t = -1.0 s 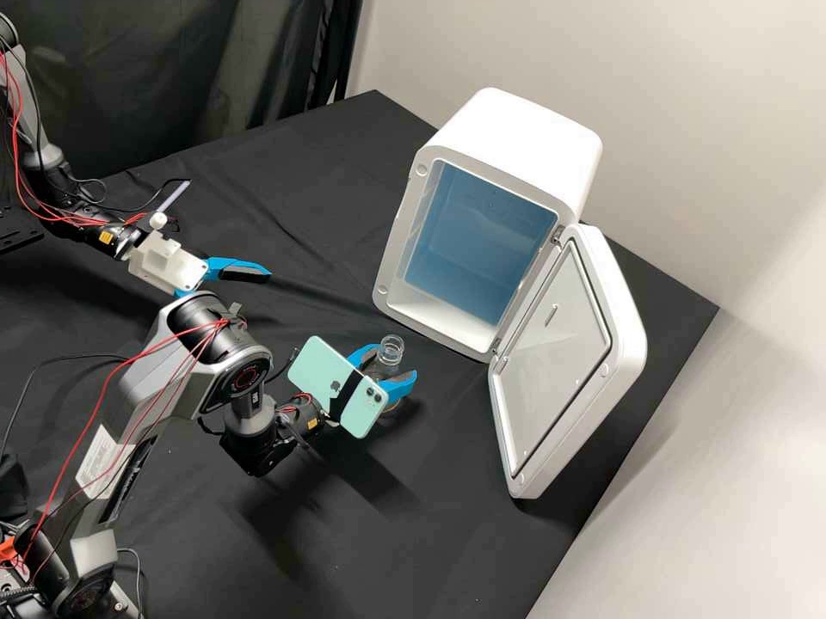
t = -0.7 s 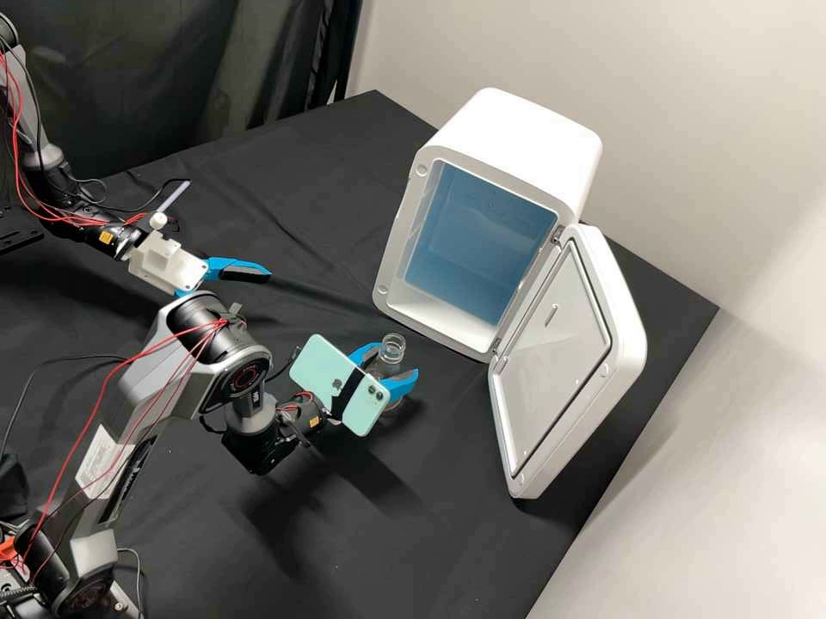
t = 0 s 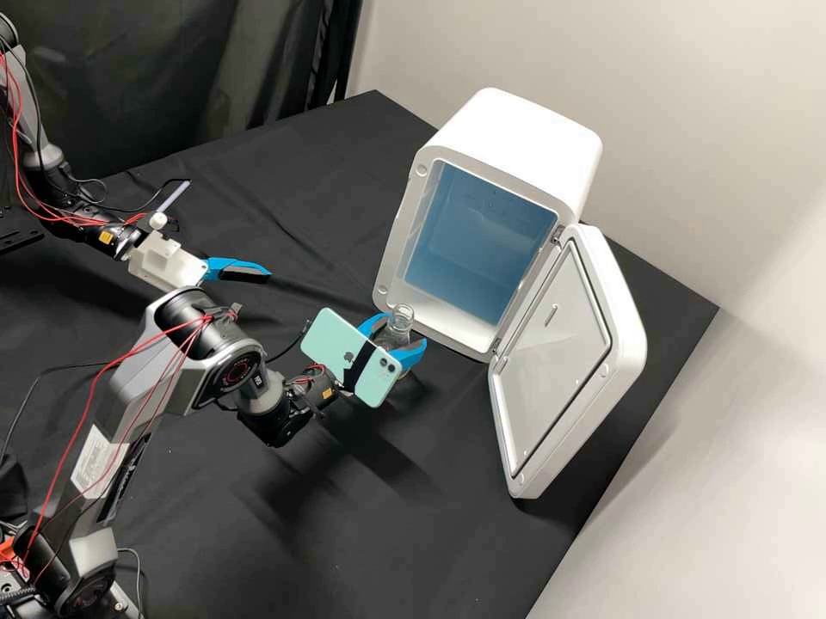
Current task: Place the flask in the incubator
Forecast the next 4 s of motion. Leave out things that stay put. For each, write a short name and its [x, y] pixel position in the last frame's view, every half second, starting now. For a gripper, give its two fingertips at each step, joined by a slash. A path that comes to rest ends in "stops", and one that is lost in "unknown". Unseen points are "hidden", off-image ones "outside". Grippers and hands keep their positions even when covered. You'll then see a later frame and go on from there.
clear glass flask: [394, 343] [400, 336] [409, 328] [412, 304] [419, 301] [436, 304] [449, 302] [459, 297] [453, 290]
right gripper: [392, 316]/[427, 339] [399, 309]/[433, 332] [409, 301]/[442, 324] [410, 279]/[444, 302] [418, 276]/[450, 299] [435, 281]/[466, 304] [448, 280]/[479, 303] [457, 275]/[488, 298] [451, 271]/[480, 295]

